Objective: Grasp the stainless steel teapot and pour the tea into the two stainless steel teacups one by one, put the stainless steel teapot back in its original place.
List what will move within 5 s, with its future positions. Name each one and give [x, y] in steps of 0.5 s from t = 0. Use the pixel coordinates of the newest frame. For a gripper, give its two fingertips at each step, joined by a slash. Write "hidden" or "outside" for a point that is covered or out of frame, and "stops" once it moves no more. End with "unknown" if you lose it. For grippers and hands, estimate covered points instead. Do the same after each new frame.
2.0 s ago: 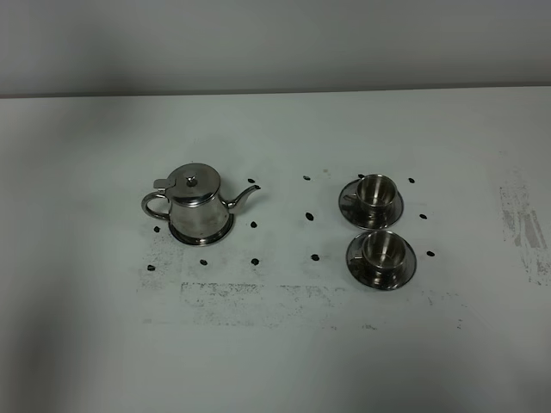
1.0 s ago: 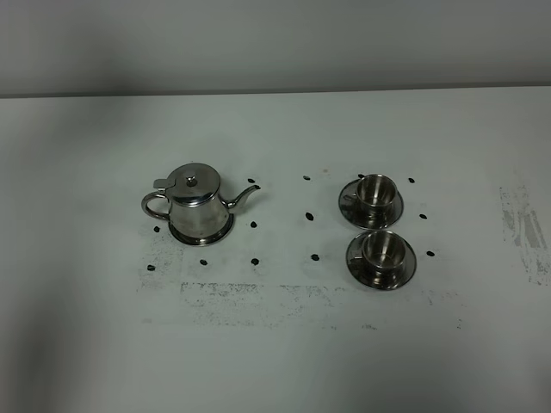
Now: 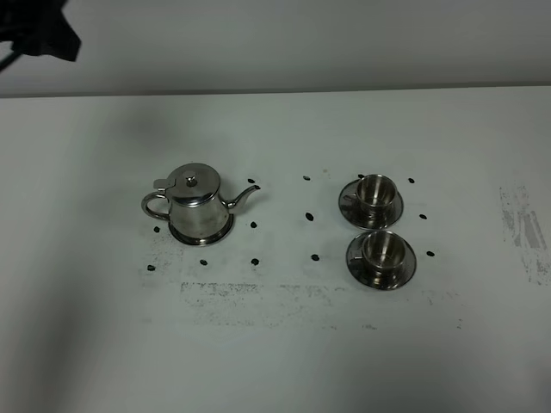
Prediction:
left gripper: [79, 41]/[74, 59] [153, 117]/[132, 131] [158, 140]/[132, 149] [168, 156]/[141, 164] [175, 171]/[148, 180] [174, 185]/[147, 195] [176, 177]/[148, 186] [176, 183]/[150, 192] [177, 191]/[151, 201] [178, 206]/[150, 218] [184, 217]/[155, 216]

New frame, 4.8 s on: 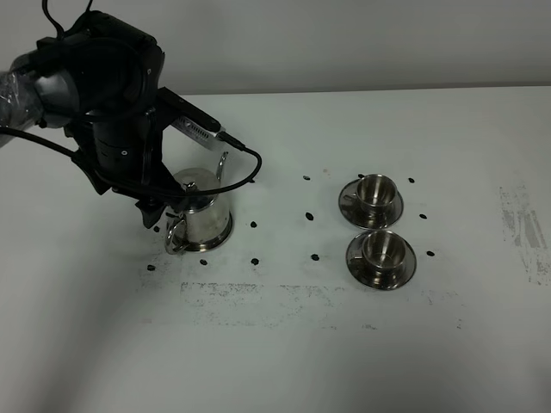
stainless steel teapot: [198, 208] [198, 208] [198, 208] [198, 208] [198, 208] [198, 208] [198, 208] [198, 208] [198, 210] [194, 206] [201, 186]
left gripper: [179, 213]/[150, 226] [190, 221]/[160, 206] [192, 239]/[153, 217] [196, 240]/[154, 223] [194, 240]/[159, 226] [191, 241]/[164, 229] [190, 243]/[165, 232] [185, 243]/[166, 233] [180, 243]/[170, 237] [173, 237]/[166, 232] [175, 212]/[170, 208]

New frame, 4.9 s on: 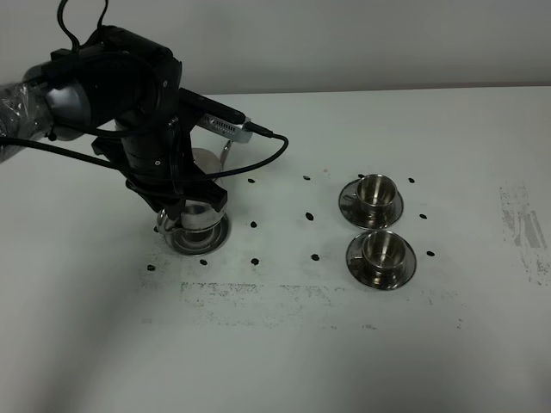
stainless steel teapot: [196, 190] [225, 163] [267, 147] [296, 138] [313, 150] [315, 150] [316, 148] [317, 145] stops
left gripper: [172, 219]/[166, 215] [193, 175]/[190, 169] [232, 149]/[231, 143] [261, 138]/[261, 132] [279, 146]/[280, 140] [281, 143]/[282, 137] [283, 140]/[285, 134] [286, 136]/[288, 130] [289, 132]/[291, 127] [290, 131]/[293, 126] [293, 132]/[296, 127]

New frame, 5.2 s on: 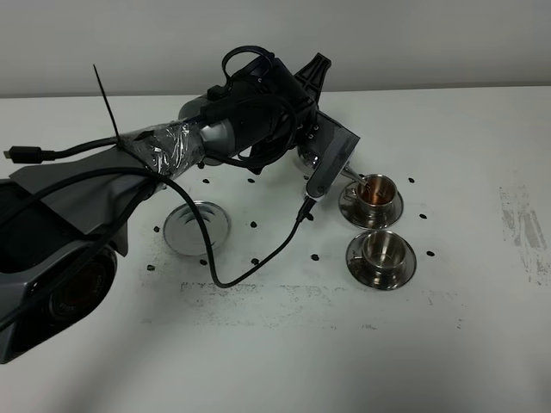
stainless steel teapot: [322, 147] [323, 146] [323, 143] [325, 139] [327, 136] [327, 135] [327, 134] [327, 134] [327, 133] [324, 137] [326, 129]
left gripper: [295, 133]/[299, 128] [297, 132]/[300, 127] [297, 128]/[301, 123] [299, 124]/[303, 119] [301, 121]/[305, 116] [302, 120]/[305, 115] [302, 119]/[306, 114] [302, 119]/[306, 114] [302, 119]/[306, 114] [299, 122]/[302, 117] [299, 123]/[301, 118]

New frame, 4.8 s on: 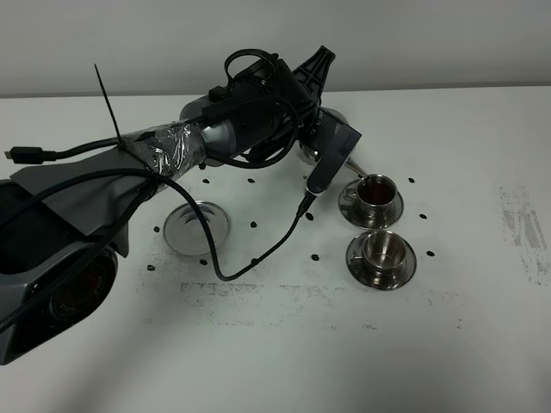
stainless steel teapot: [324, 140] [330, 113] [331, 106] [322, 153] [317, 153] [318, 120] [310, 104] [316, 93] [323, 97] [307, 151] [291, 206]
left gripper: [298, 126]/[301, 120] [302, 119]/[301, 114] [302, 129]/[297, 124] [291, 178]/[286, 173] [286, 179]/[280, 173] [282, 148]/[276, 143] [273, 134]/[267, 129] [276, 125]/[270, 120] [280, 128]/[275, 121] [265, 172]/[262, 165] [250, 217]/[249, 209]

